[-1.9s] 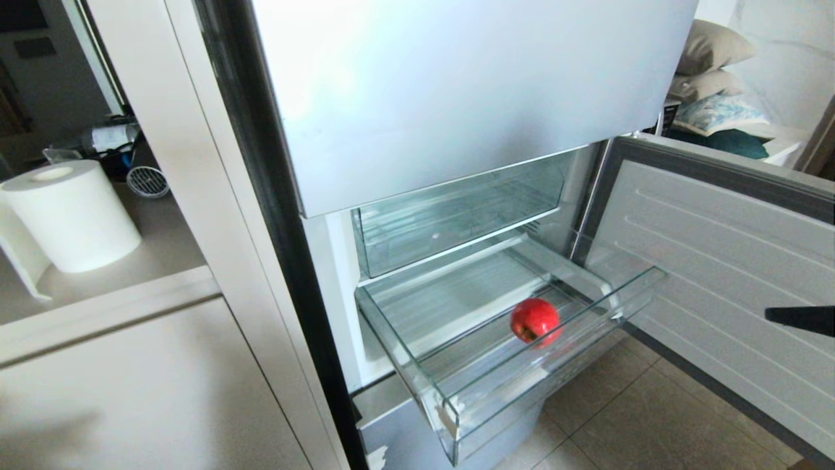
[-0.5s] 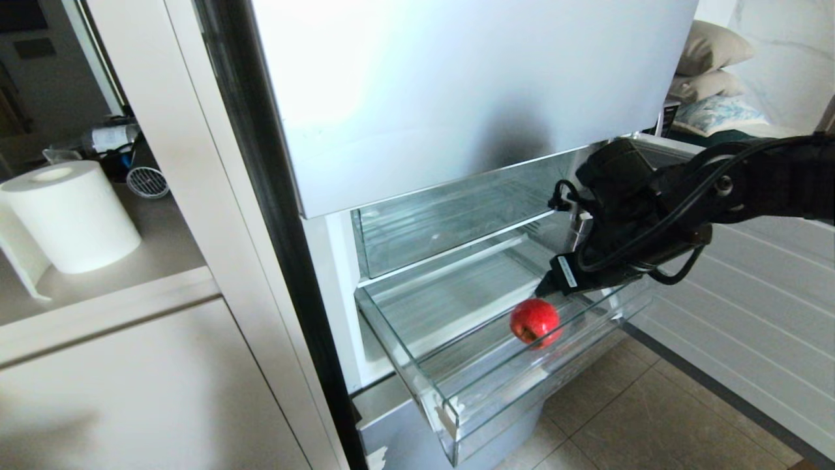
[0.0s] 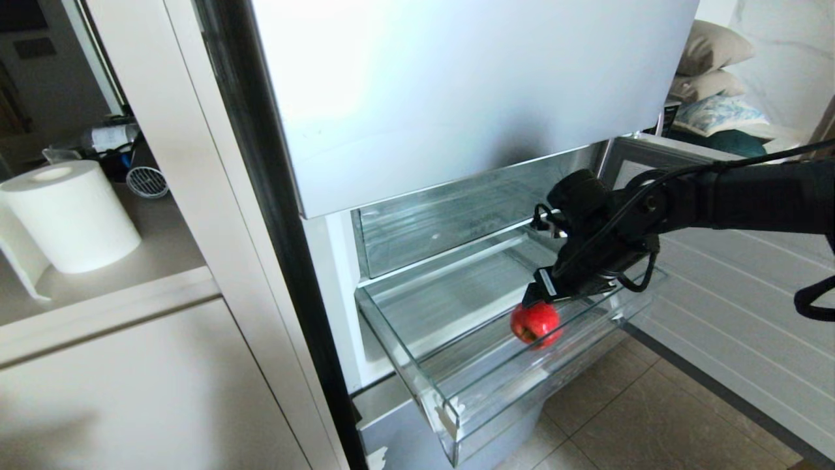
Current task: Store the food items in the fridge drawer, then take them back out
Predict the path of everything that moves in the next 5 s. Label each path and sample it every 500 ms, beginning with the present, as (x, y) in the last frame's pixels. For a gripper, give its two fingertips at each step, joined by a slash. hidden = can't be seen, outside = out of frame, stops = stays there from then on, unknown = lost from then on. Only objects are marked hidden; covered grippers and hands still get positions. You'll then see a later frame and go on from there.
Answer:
red apple: (535, 322) (535, 323) (535, 324) (535, 323) (536, 322) (537, 323) (537, 318) (534, 301) (547, 272) (611, 256) (724, 245)
robot's right gripper: (525, 302)/(575, 293) (520, 315)/(572, 305) (518, 322)/(570, 311) (510, 305)/(562, 296) (513, 313)/(563, 300) (513, 321)/(562, 307) (521, 321)/(554, 312) (514, 298)/(547, 291) (527, 266)/(563, 262) (579, 250)/(623, 247) (728, 239)/(783, 238)

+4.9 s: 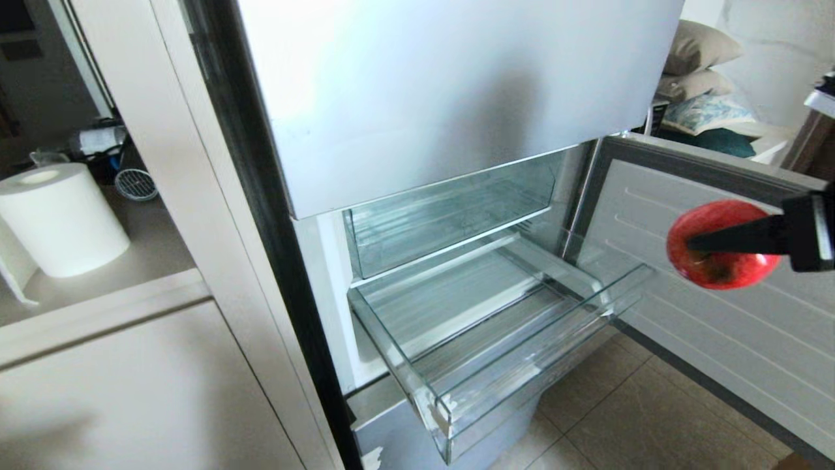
clear plastic fridge drawer: (491, 332) (436, 335) (381, 339) (330, 342) stops
silver fridge door with white lining: (729, 283) (679, 270) (629, 257) (582, 244) stops
robot's right gripper: (701, 235)/(755, 234) outside/(672, 162) outside outside outside outside outside outside outside outside/(663, 233) outside

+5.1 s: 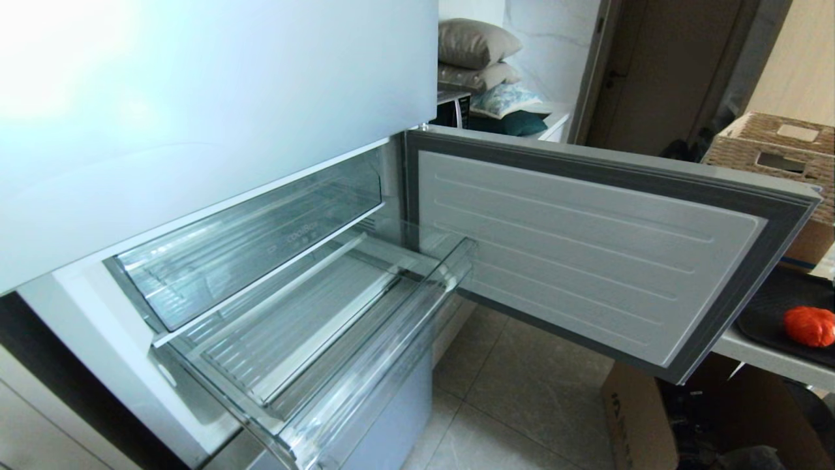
clear plastic fridge drawer: (330, 342) (330, 342) (330, 342) (330, 342) (330, 342) (329, 342) (338, 342) (426, 332) (480, 333) (494, 333) (494, 333)
silver fridge door with white lining: (582, 244) (582, 244) (582, 244) (582, 244) (582, 244) (581, 244) (589, 247) (681, 270) (722, 284) (733, 287) (733, 287)
robot's right gripper: outside outside outside outside outside outside outside outside outside outside (677, 422)/(678, 422)

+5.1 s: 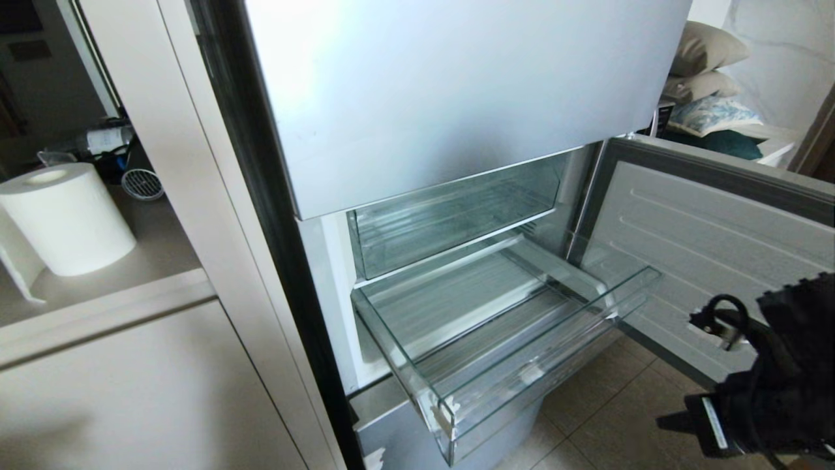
clear plastic fridge drawer: (494, 333) (493, 332) (468, 303) (446, 277) (444, 274) (444, 274) (444, 274) (444, 270) (445, 266) (447, 245) (447, 234)
silver fridge door with white lining: (733, 287) (733, 287) (733, 287) (733, 287) (733, 287) (733, 287) (733, 287) (730, 284) (726, 279) (711, 261) (704, 253)
robot's right gripper: (664, 418)/(666, 417) (589, 355)/(590, 355) (535, 311)/(536, 311) (493, 265)/(494, 265) (530, 281)/(531, 281) (736, 357)/(737, 357) outside outside stops

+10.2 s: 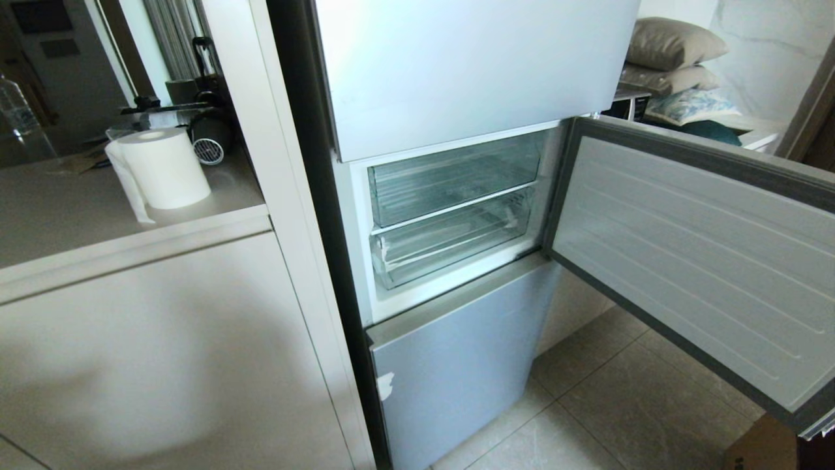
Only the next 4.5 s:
silver fridge door with white lining: (701, 257) (692, 266) (683, 275) (661, 282) (610, 283) (535, 264) (471, 231) stops
robot's right gripper: outside outside outside outside (702, 275)/(703, 276) (555, 233)/(556, 234) (474, 213)/(475, 213) (510, 227)/(511, 227) (706, 324)/(707, 324) outside

